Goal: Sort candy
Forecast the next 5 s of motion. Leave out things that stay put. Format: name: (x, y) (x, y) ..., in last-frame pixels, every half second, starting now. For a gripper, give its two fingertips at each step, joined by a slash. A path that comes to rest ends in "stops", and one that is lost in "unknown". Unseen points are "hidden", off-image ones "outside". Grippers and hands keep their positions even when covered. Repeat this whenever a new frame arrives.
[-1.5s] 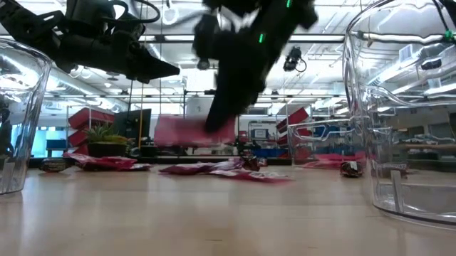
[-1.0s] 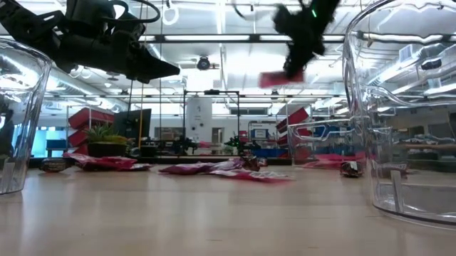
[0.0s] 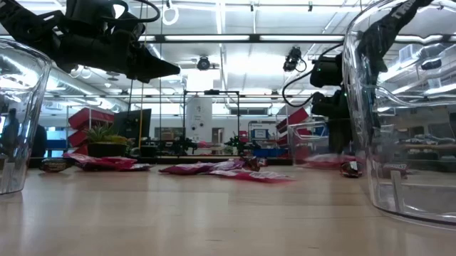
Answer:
pink candy packet: (253, 176) (253, 176) (253, 176) (259, 172) (265, 169) (267, 117) (324, 88) (329, 126) (331, 158) stops
robot's left gripper: (180, 71)/(180, 71) (180, 70)/(180, 70) (180, 71)/(180, 71) (180, 72)/(180, 72) (180, 73)/(180, 73) (180, 73)/(180, 73) (180, 73)/(180, 73) (180, 73)/(180, 73) (179, 78)/(179, 78) (156, 98)/(156, 98) (124, 133)/(121, 133)
robot's right gripper: (332, 154)/(337, 154) (311, 102)/(322, 108) (274, 108)/(286, 120) (246, 152)/(261, 156) (250, 179)/(260, 176) (265, 112)/(265, 112) (320, 89)/(320, 89) (327, 136)/(327, 136) (328, 142)/(332, 143) (315, 97)/(324, 101) (310, 78)/(317, 82)

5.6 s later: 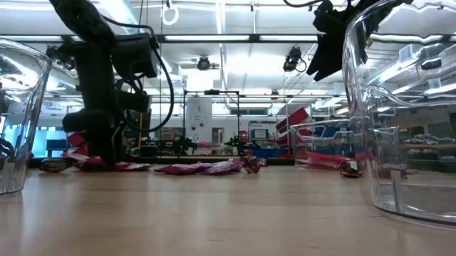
pink candy packet: (110, 164) (120, 157) (168, 104) (203, 62) (218, 41) (236, 43) (294, 76) (325, 123) (329, 152) (331, 159) (331, 159)
robot's left gripper: (118, 161)/(111, 166) (124, 148)/(124, 148) (161, 83)/(161, 83) (191, 33)/(191, 33) (199, 18)/(199, 18) (201, 27)/(200, 24) (194, 33)/(195, 30) (192, 52)/(191, 50) (185, 63)/(185, 61) (156, 86)/(152, 84) (105, 131)/(105, 132)
robot's right gripper: (308, 74)/(315, 79) (308, 74)/(315, 78) (283, 55)/(286, 65) (230, 47)/(234, 63) (211, 32)/(214, 45) (218, 32)/(219, 33) (290, 76)/(290, 76) (325, 129)/(325, 129) (330, 152)/(334, 154) (331, 116)/(341, 119) (330, 80)/(335, 84)

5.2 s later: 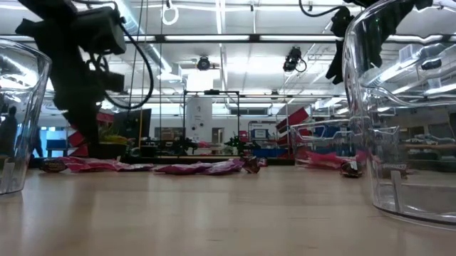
pink candy packet: (89, 164) (89, 165) (97, 158) (141, 123) (196, 81) (210, 70) (222, 69) (278, 79) (314, 100) (322, 123) (330, 147)
robot's left gripper: (94, 144)/(95, 146) (95, 162)/(97, 164) (98, 165)/(98, 167) (156, 107)/(156, 107) (202, 77)/(202, 77) (212, 64)/(212, 64) (215, 54)/(216, 55) (206, 53)/(208, 53) (197, 58)/(197, 58) (185, 88)/(185, 88) (181, 96)/(181, 96)
robot's right gripper: (327, 78)/(334, 83) (323, 80)/(330, 85) (322, 79)/(328, 83) (293, 54)/(298, 66) (231, 46)/(237, 63) (219, 55)/(223, 62) (228, 62)/(228, 62) (290, 66)/(290, 66) (333, 109)/(333, 109) (343, 141)/(344, 141) (338, 126)/(350, 128)

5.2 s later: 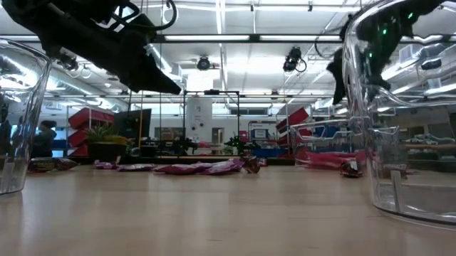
robot's left gripper: (180, 92)/(180, 92) (176, 83)/(176, 83) (173, 91)/(173, 90) (181, 80)/(181, 80) (179, 84)/(179, 84) (178, 85)/(178, 85) (178, 92)/(178, 92) (181, 126)/(180, 123) (187, 164)/(189, 169) (187, 161)/(187, 162) (182, 138)/(182, 138)
robot's right gripper: (333, 105)/(346, 108) (319, 79)/(319, 80) (281, 79)/(281, 79) (255, 134)/(261, 137) (248, 156)/(256, 157) (251, 156)/(252, 157) (248, 117)/(248, 117) (247, 96)/(249, 100) (247, 97)/(251, 102) (249, 99)/(252, 104) (235, 96)/(236, 99)

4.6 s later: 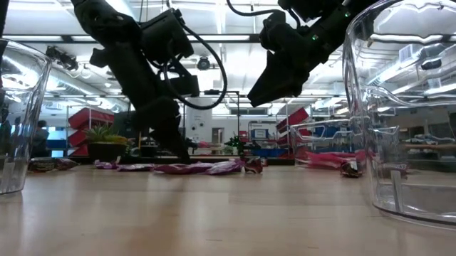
purple candy packet: (183, 169) (185, 169) (187, 169) (190, 169) (194, 166) (209, 167) (219, 167) (220, 167) (221, 166) (252, 87) (360, 37)
robot's left gripper: (187, 158)/(187, 158) (177, 143)/(177, 143) (172, 163)/(172, 163) (180, 169)/(180, 169) (186, 159)/(186, 159) (191, 99)/(191, 99) (188, 92)/(188, 92) (183, 98)/(183, 98) (183, 91)/(183, 91) (186, 84)/(186, 84) (186, 84)/(186, 84)
robot's right gripper: (249, 99)/(252, 104) (232, 106)/(233, 108) (208, 153)/(209, 147) (210, 176)/(210, 168) (211, 174)/(211, 173) (222, 109)/(222, 109) (235, 99)/(235, 100) (232, 175)/(232, 167) (231, 168)/(231, 168) (242, 90)/(242, 90) (382, 29)/(382, 29)

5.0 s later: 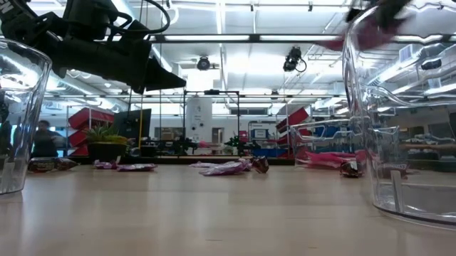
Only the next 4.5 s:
purple candy packet: (360, 37) (442, 142) (452, 151) (445, 156) stops
purple candy packet: (388, 171) (388, 171) (385, 171) (385, 171) (385, 171) (385, 171) (385, 171) (385, 171) (378, 100) (372, 44)
robot's right gripper: (382, 29)/(382, 29) outside outside outside/(441, 48) (361, 56)/(363, 59) (379, 137)/(384, 135) (379, 169)/(385, 166) (379, 163)/(379, 163) (363, 114)/(363, 114) outside

